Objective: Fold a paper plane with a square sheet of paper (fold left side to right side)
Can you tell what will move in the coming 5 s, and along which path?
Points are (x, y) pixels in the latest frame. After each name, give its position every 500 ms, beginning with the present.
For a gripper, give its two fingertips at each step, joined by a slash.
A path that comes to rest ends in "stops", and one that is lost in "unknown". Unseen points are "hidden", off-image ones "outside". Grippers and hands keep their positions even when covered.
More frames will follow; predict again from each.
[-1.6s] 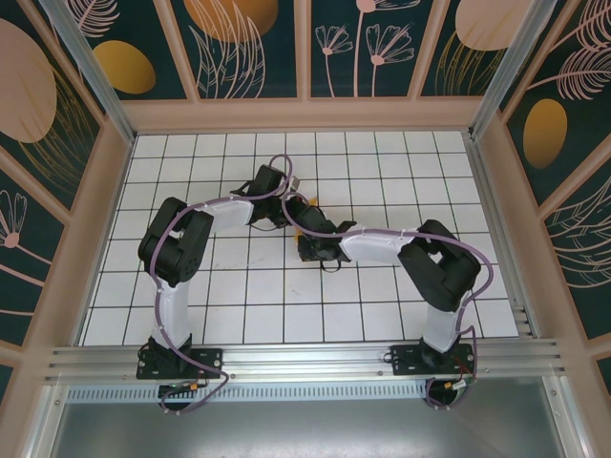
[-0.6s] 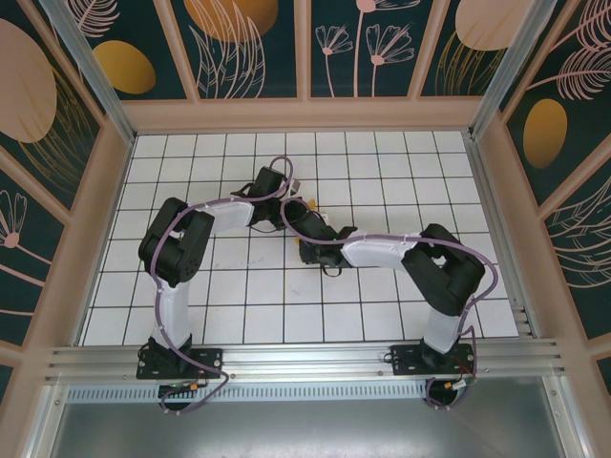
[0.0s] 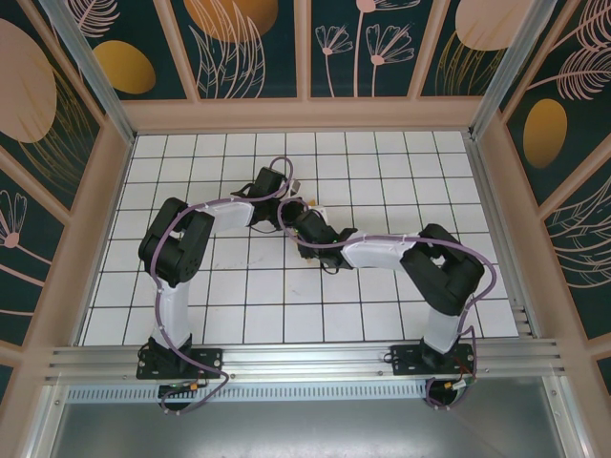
robot's left gripper: (309, 219)/(310, 219) (309, 220)/(309, 220) (307, 221)/(308, 221) (306, 224)/(306, 224) (302, 229)/(303, 228) (297, 228)/(299, 228) (295, 230)/(296, 230) stops
robot's right gripper: (305, 241)/(315, 239) (310, 244)/(315, 243) (310, 245)/(317, 244) (301, 249)/(320, 244) (318, 240)/(335, 239) (311, 241)/(327, 240) (307, 242)/(317, 242) (302, 242)/(308, 242) (296, 252)/(300, 254) (292, 252)/(296, 254) (291, 254)/(296, 256)

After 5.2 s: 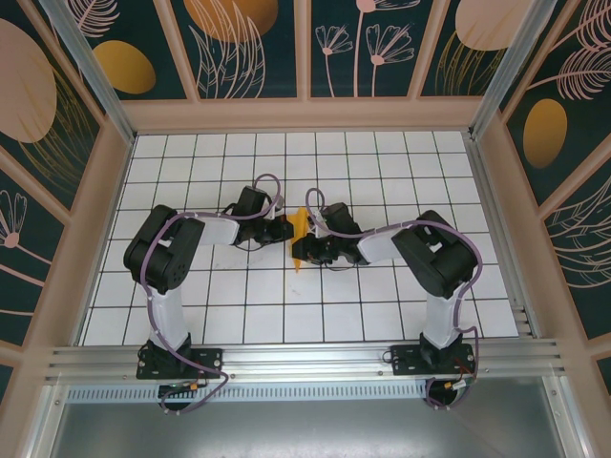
robot's right gripper: (291, 254)/(295, 256) (292, 254)/(297, 255) (292, 256)/(297, 258) (288, 263)/(293, 264) (287, 263)/(293, 265) (287, 265)/(293, 267) (285, 274)/(291, 275) (297, 250)/(303, 251) (299, 218)/(303, 219) (296, 218)/(300, 219) (300, 222)/(303, 223)

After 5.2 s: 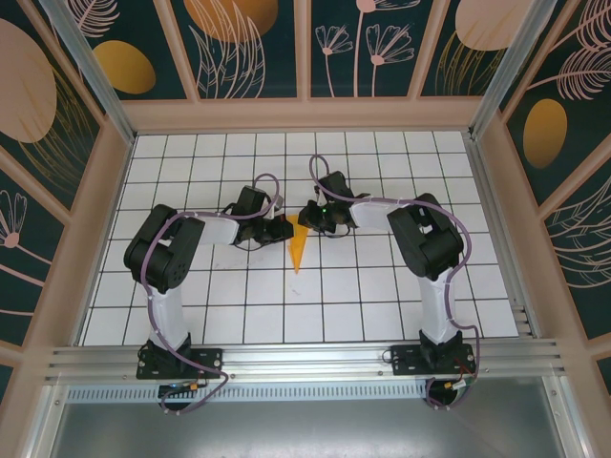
robot's left gripper: (293, 234)/(293, 233) (281, 228)/(287, 226) (299, 238)/(306, 237) (302, 254)/(308, 252) stops
robot's right gripper: (300, 222)/(304, 224) (301, 223)/(305, 225) (301, 223)/(304, 225) (300, 223)/(304, 225) (307, 219)/(310, 220) (302, 235)/(303, 235) (300, 232)/(302, 233) (307, 221)/(309, 222) (319, 208)/(322, 208) (301, 214)/(304, 215) (298, 218)/(300, 218)

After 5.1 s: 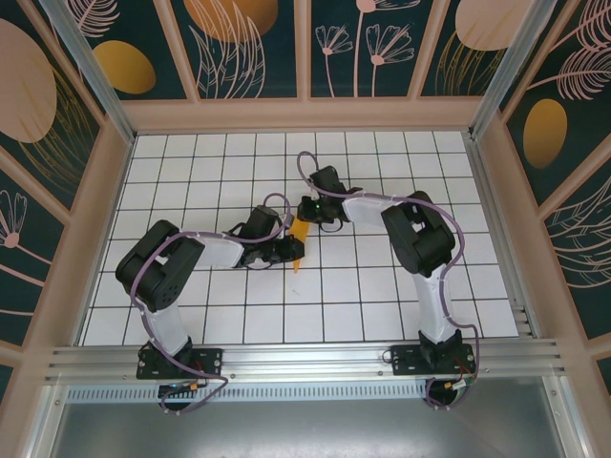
orange paper plane: (299, 235) (300, 235) (300, 235) (301, 233) (304, 229) (307, 226) (307, 227) (311, 228) (318, 231) stops
robot's left gripper: (301, 254)/(304, 253) (300, 255)/(304, 254) (299, 262)/(303, 262) (300, 268)/(304, 269) (299, 274)/(304, 274) (283, 272)/(293, 273) (252, 231)/(269, 231) (240, 215)/(260, 213) (237, 209)/(260, 208) stops
robot's right gripper: (301, 214)/(304, 215) (304, 211)/(307, 212) (304, 212)/(307, 212) (304, 212)/(307, 212) (305, 211)/(307, 212) (312, 195)/(321, 199) (311, 212)/(329, 216) (313, 227)/(314, 227) (334, 233)/(344, 236) (314, 230)/(333, 231) (319, 243)/(328, 243)

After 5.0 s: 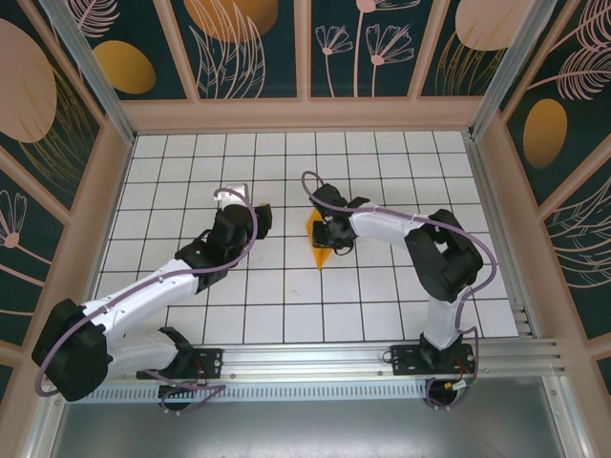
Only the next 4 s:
orange paper plane: (323, 234) (325, 198) stops
robot's left gripper: (239, 207)/(263, 206) (239, 207)/(264, 206) (239, 207)/(264, 205) (235, 204)/(265, 202) (192, 196)/(223, 186) (143, 223)/(177, 204) (135, 235)/(166, 215) (150, 223)/(184, 210) (154, 214)/(188, 204)
robot's right gripper: (320, 242)/(327, 243) (324, 209)/(325, 209) (325, 204)/(328, 204) (317, 194)/(339, 193) (367, 175)/(402, 179) (429, 218)/(462, 231) (416, 208)/(448, 215) (411, 208)/(443, 212) (411, 208)/(442, 211)

